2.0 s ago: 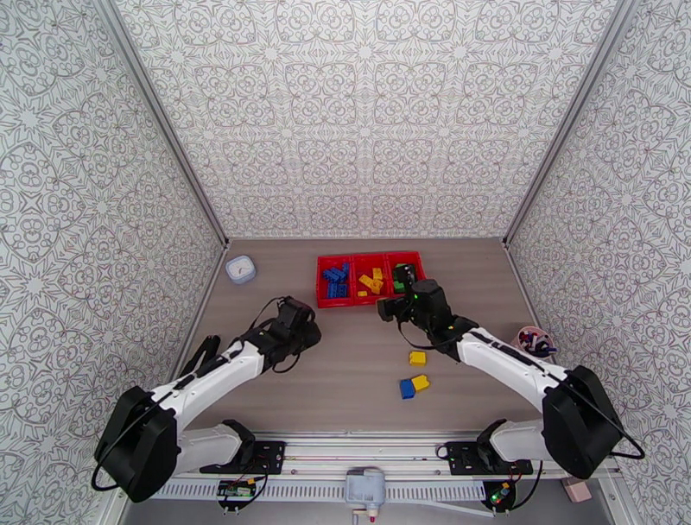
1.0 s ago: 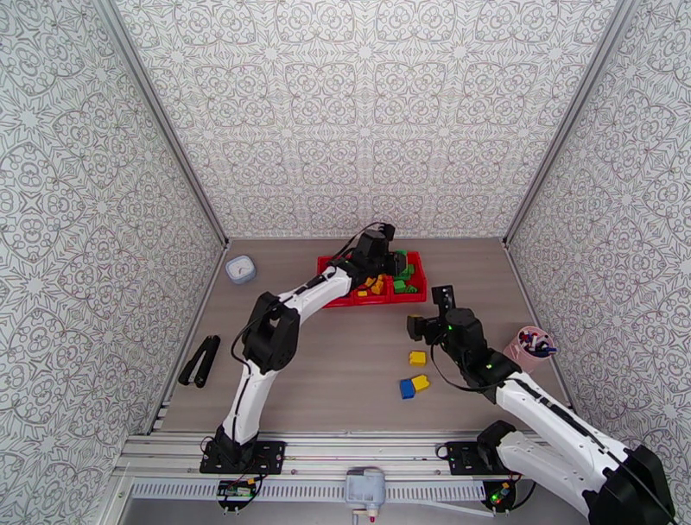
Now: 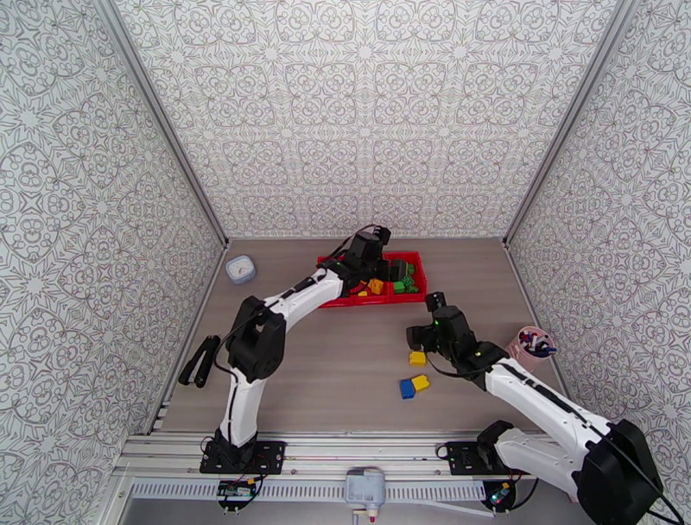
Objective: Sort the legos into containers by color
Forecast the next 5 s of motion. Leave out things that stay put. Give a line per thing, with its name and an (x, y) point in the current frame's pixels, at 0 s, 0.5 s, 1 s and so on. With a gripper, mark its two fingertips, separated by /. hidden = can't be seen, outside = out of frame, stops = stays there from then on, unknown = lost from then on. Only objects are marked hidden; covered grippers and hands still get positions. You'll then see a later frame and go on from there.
yellow lego brick: (418, 358) (418, 358) (418, 358) (418, 358) hidden hidden (364, 282) stops
left gripper: (404, 267)/(378, 251) (389, 304)/(364, 278) (380, 333)/(361, 301) (377, 348)/(359, 312) (364, 353)/(341, 318) (356, 352)/(330, 320) (355, 351)/(328, 320) (357, 355)/(331, 322) (359, 360)/(334, 326) stops
right gripper: (410, 333)/(444, 322) (406, 346)/(435, 339) (406, 354)/(429, 349) (409, 357)/(426, 353) (395, 327)/(411, 322) (369, 287)/(385, 282) (360, 272)/(378, 268) (373, 294)/(394, 287) (393, 343)/(415, 335) (404, 374)/(426, 365) (406, 381)/(429, 375)

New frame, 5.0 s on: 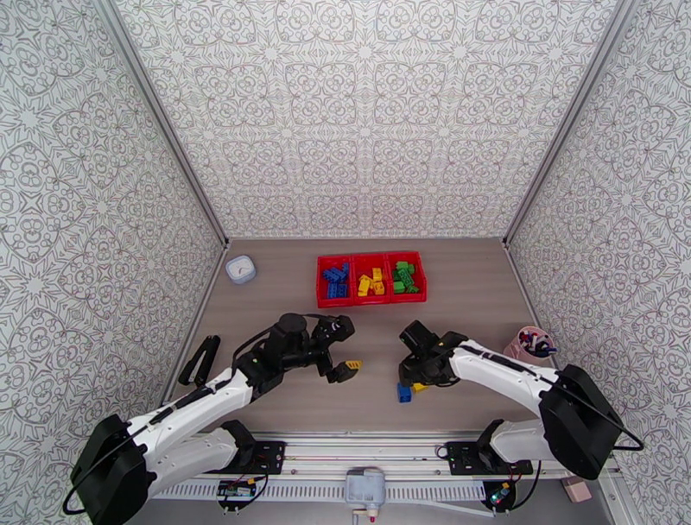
yellow lego brick: (419, 384) hidden hidden hidden (368, 272) (370, 275) (373, 279) stops
left gripper: (360, 364)/(338, 329) (361, 364)/(338, 329) (361, 363)/(338, 329) (357, 361)/(333, 329) (355, 359)/(330, 328) (353, 364)/(328, 331) (350, 370)/(327, 336) (347, 376)/(326, 340) stops
right gripper: (406, 381)/(429, 375) (410, 385)/(426, 378) (408, 374)/(423, 367) (380, 316)/(395, 311) (363, 276)/(378, 272) (369, 301)/(386, 294) (379, 340)/(398, 329) (389, 380)/(410, 364) (394, 403)/(410, 381) (397, 408)/(408, 384) (399, 405)/(407, 388)

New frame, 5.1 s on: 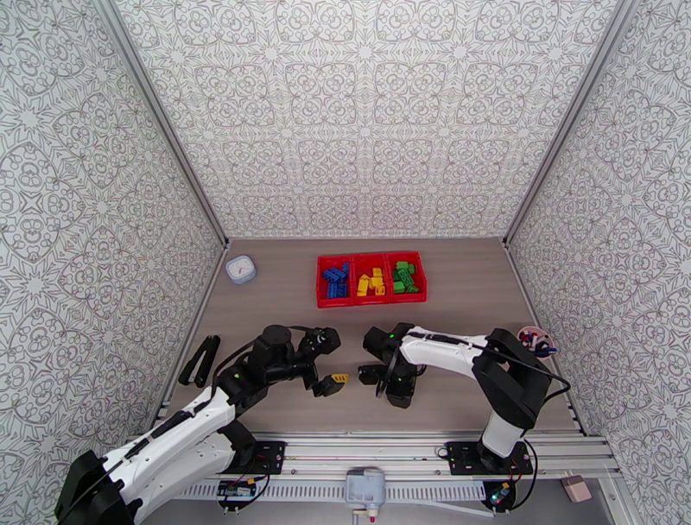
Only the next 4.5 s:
blue lego brick: hidden hidden (353, 298) (334, 278) (342, 288) stops
left gripper: (347, 377)/(326, 341) (345, 368)/(318, 337) (341, 356)/(309, 331) (337, 341)/(298, 323) (317, 325)/(274, 312) (285, 307)/(241, 305) (281, 306)/(238, 305) (277, 306)/(235, 306) stops
right gripper: (399, 404)/(407, 389) (376, 348)/(384, 334) (353, 305)/(363, 292) (331, 281)/(343, 270) (341, 277)/(374, 261) (419, 285)/(459, 279) (432, 291)/(474, 287) (444, 297)/(489, 295) stops

